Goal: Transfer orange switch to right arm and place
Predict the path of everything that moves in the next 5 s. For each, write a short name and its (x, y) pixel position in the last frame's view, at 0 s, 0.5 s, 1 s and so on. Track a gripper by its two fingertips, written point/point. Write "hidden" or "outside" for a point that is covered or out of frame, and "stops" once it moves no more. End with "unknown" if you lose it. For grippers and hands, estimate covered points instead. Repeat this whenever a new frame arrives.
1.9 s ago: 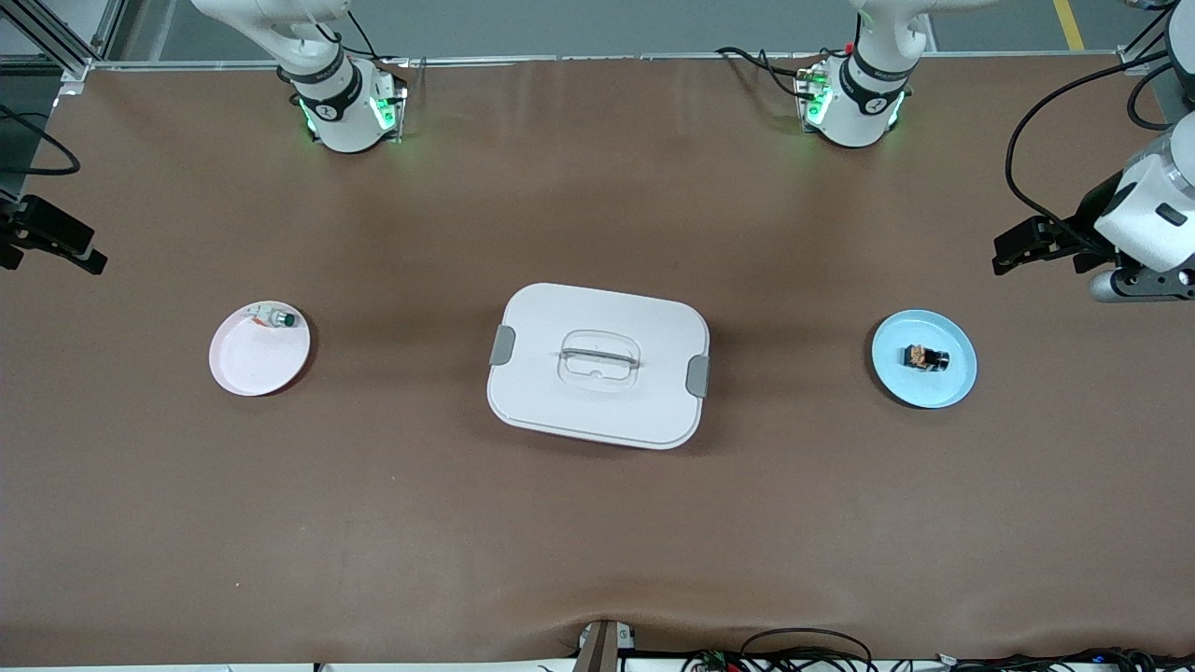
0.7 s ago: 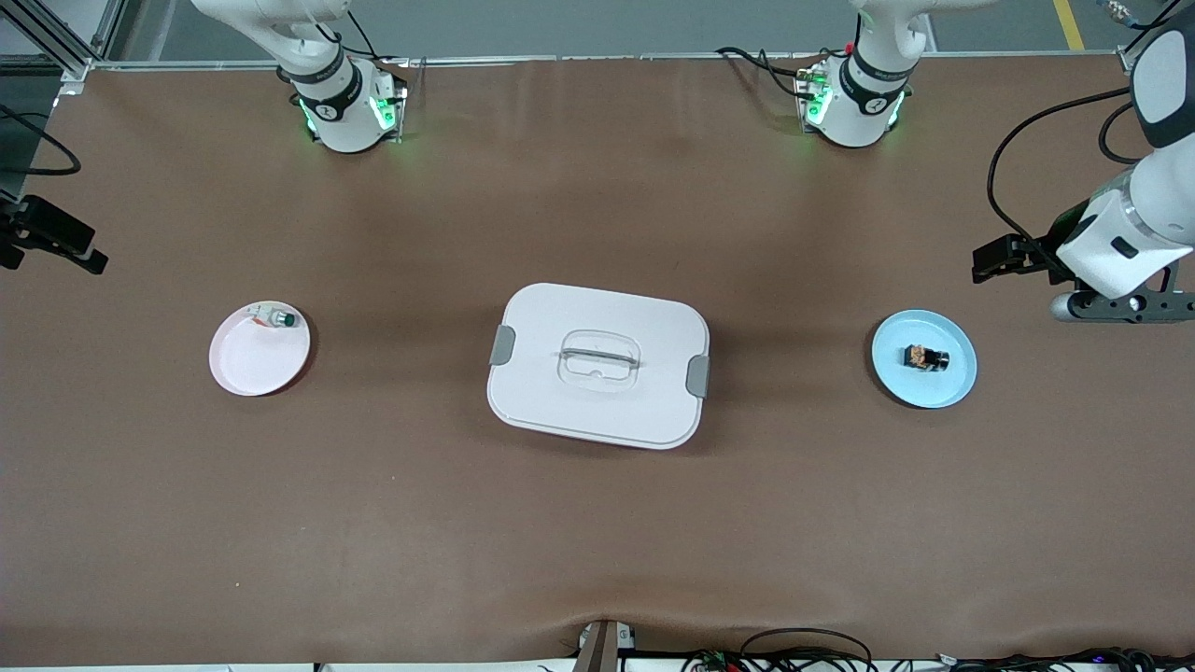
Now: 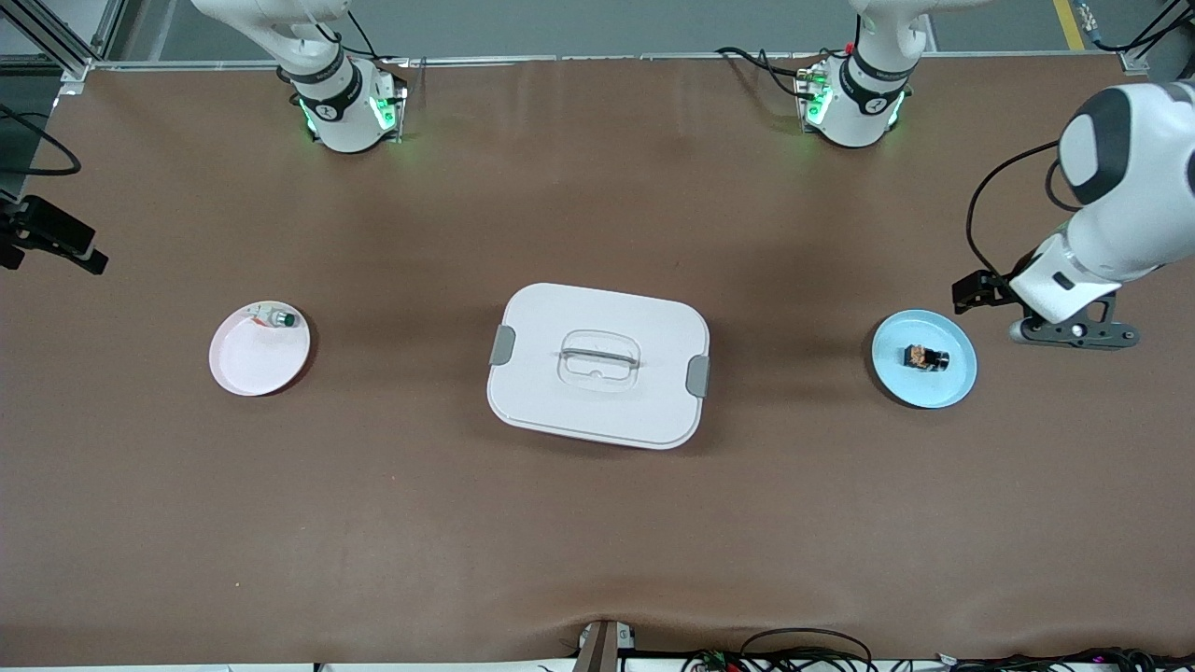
robot's left gripper: (959, 309)/(1022, 314) (943, 320)/(1002, 324) (934, 336)/(989, 340) (920, 345)/(973, 351) (917, 352)/(968, 358) (909, 355)/(960, 362) (902, 353)/(951, 359) (899, 351)/(948, 358) stops

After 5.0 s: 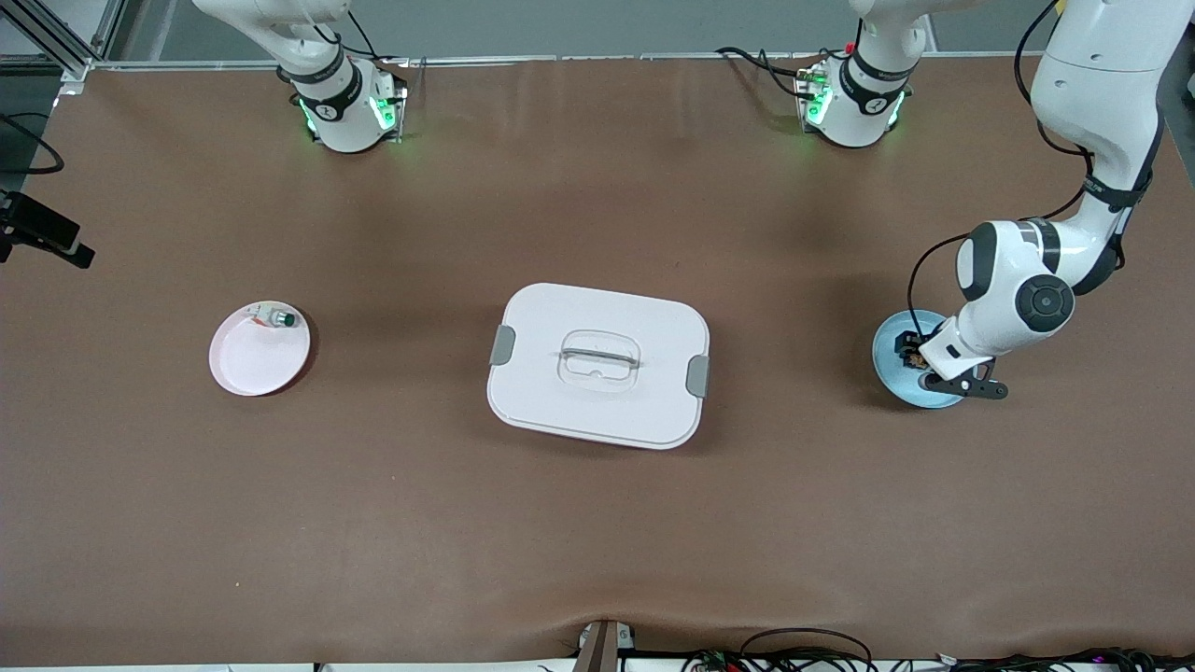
orange and black switch: (926, 358) (926, 358) (928, 356) (945, 344) (981, 312) (997, 272) (969, 228) (876, 183) (778, 174) (689, 172) (617, 180)
robot's left gripper: (904, 353)/(941, 358) (905, 354)/(942, 359) (906, 355)/(943, 359) (931, 343)/(970, 347) (966, 310)/(1010, 312) (983, 266)/(1031, 267) (954, 222)/(1000, 219) (854, 176)/(898, 165) (760, 175)/(800, 153) (674, 180)/(702, 146) (595, 199)/(612, 157)
robot's right gripper: (10, 255)/(87, 260) (10, 255)/(87, 260) (12, 254)/(91, 255) (13, 254)/(91, 255) (11, 255)/(90, 256) (19, 263)/(95, 265) (42, 304)/(115, 306) (60, 321)/(131, 324) (114, 314)/(170, 316) (140, 274)/(177, 274) (224, 246)/(259, 230)

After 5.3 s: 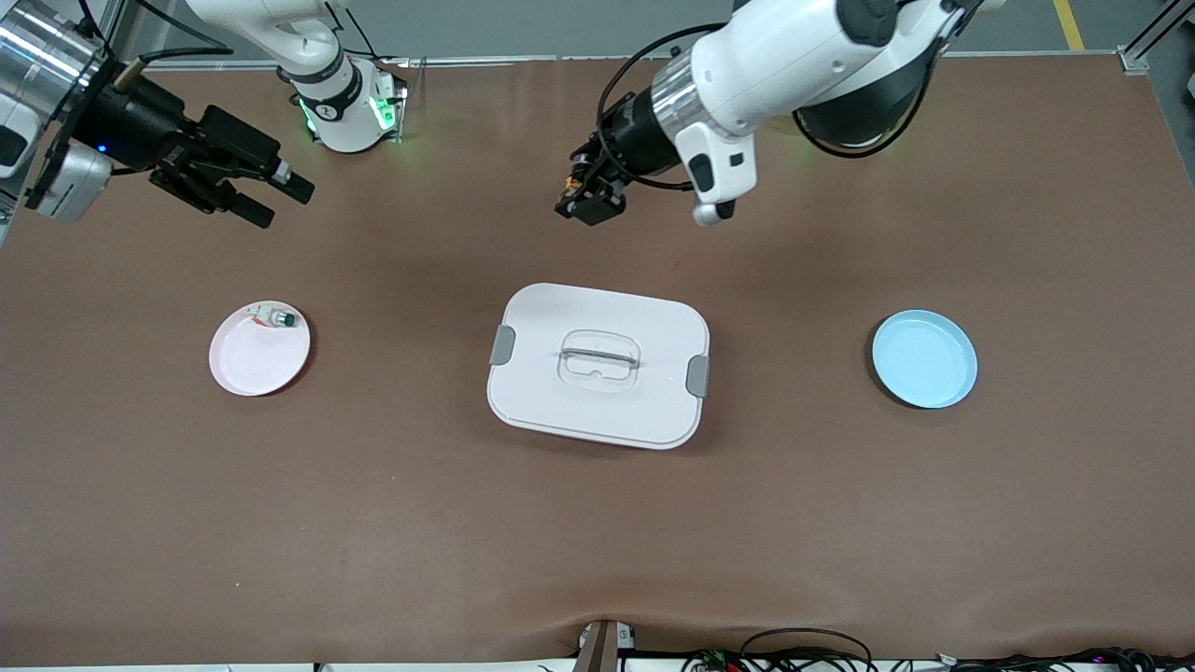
orange and black switch: (575, 187) (554, 187) (533, 188) (521, 189) (521, 189) (521, 189) (521, 189) (520, 192) (509, 202) (466, 226) (420, 251)
robot's left gripper: (560, 210)/(573, 165) (523, 215)/(533, 170) (507, 210)/(519, 166) (507, 213)/(519, 169) (508, 214)/(519, 170) (508, 215)/(520, 171) (508, 215)/(519, 171) (509, 217)/(520, 173) (512, 227)/(527, 169) (513, 229)/(527, 170) (518, 235)/(532, 177)
robot's right gripper: (274, 220)/(312, 196) (328, 199)/(362, 172) (407, 183)/(446, 155) (457, 203)/(500, 180) (481, 211)/(523, 194) (503, 213)/(543, 198) (525, 210)/(541, 205) (526, 211)/(542, 206) (528, 217)/(544, 213) (502, 233)/(519, 223) (419, 263)/(437, 250)

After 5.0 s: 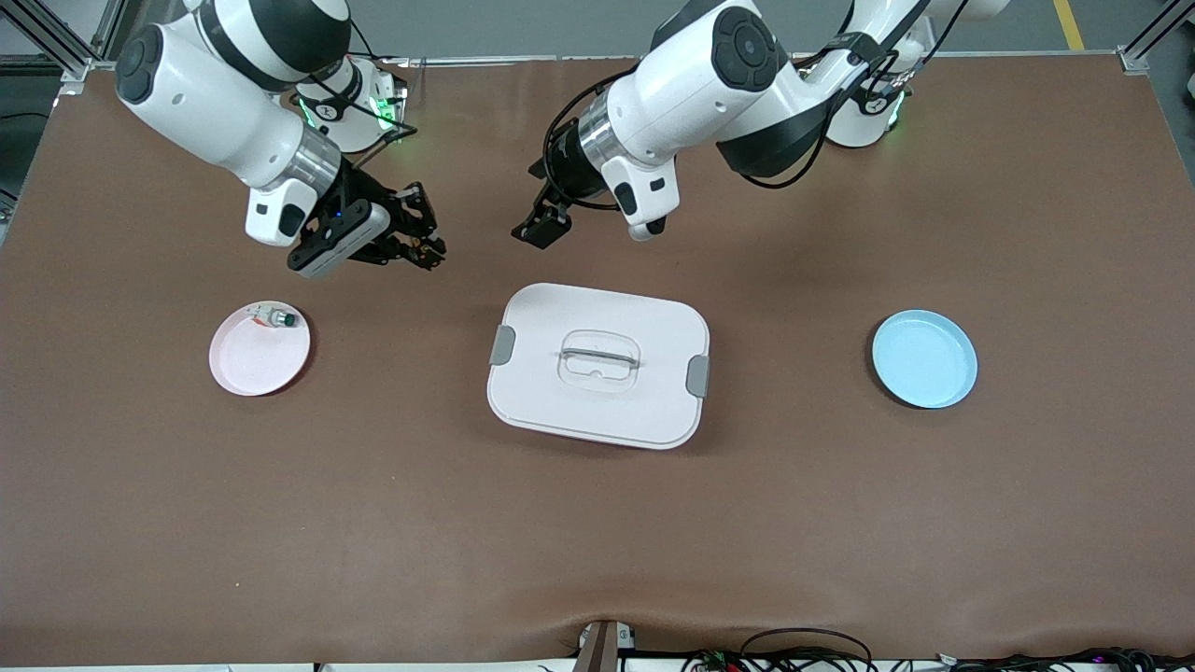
orange and black switch: (428, 248) (329, 276) (254, 301) (226, 326) (226, 345) (232, 349) (244, 353) stops
robot's left gripper: (517, 234)/(532, 176) (537, 255)/(553, 200) (568, 270)/(588, 221) (600, 269)/(637, 233) (651, 277)/(693, 249) (722, 285)/(771, 263) (764, 281)/(819, 270) (815, 284)/(874, 281) (898, 298)/(959, 297) (945, 309)/(1010, 308) (990, 308)/(1058, 305)
robot's right gripper: (424, 261)/(442, 249) (320, 290)/(336, 273) (244, 310)/(256, 291) (223, 340)/(230, 322) (229, 359)/(234, 342) (232, 359)/(237, 343) (248, 365)/(253, 349) (253, 365)/(258, 349) (253, 372)/(262, 343) (234, 376)/(248, 329) (195, 362)/(215, 311)

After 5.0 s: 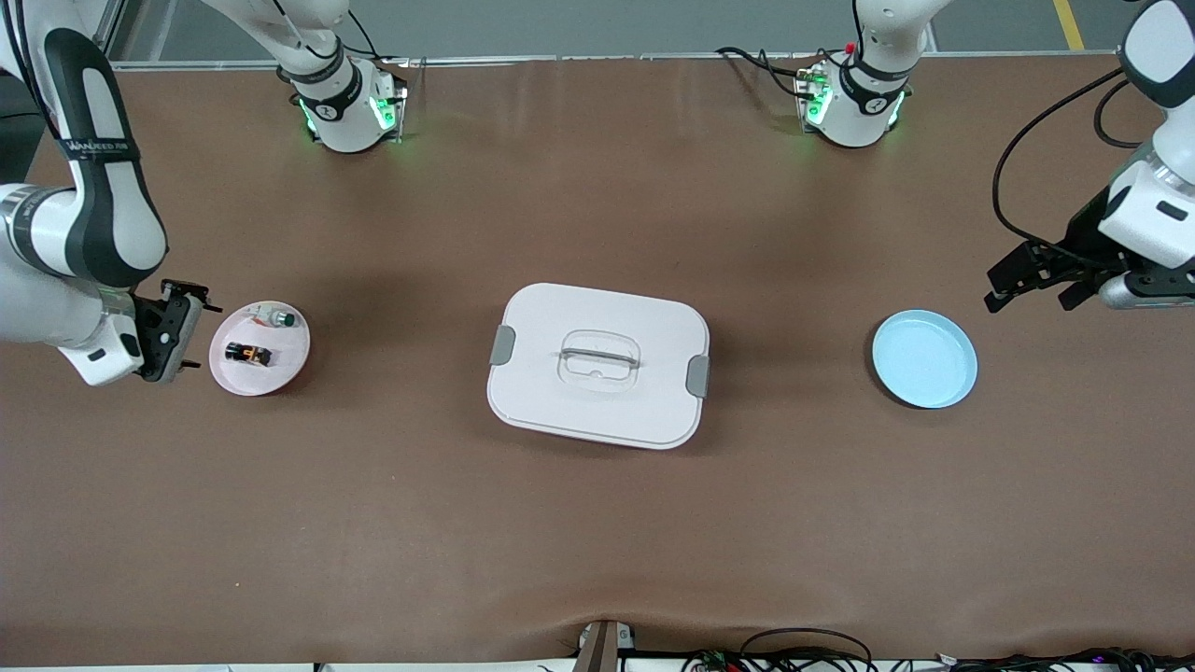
robot's left gripper: (991, 308)/(1059, 306) (1015, 308)/(1087, 307) (1006, 299)/(1082, 300) (1011, 295)/(1087, 297) (1006, 299)/(1081, 300) (1010, 278)/(1084, 275) stops
robot's right gripper: (194, 361)/(215, 311) (187, 346)/(220, 299) (164, 314)/(206, 271) (133, 288)/(183, 250) (136, 286)/(191, 250) (125, 284)/(185, 254) (106, 279)/(172, 262) (69, 241)/(142, 245) (10, 210)/(94, 198) outside/(86, 208) outside/(68, 225)

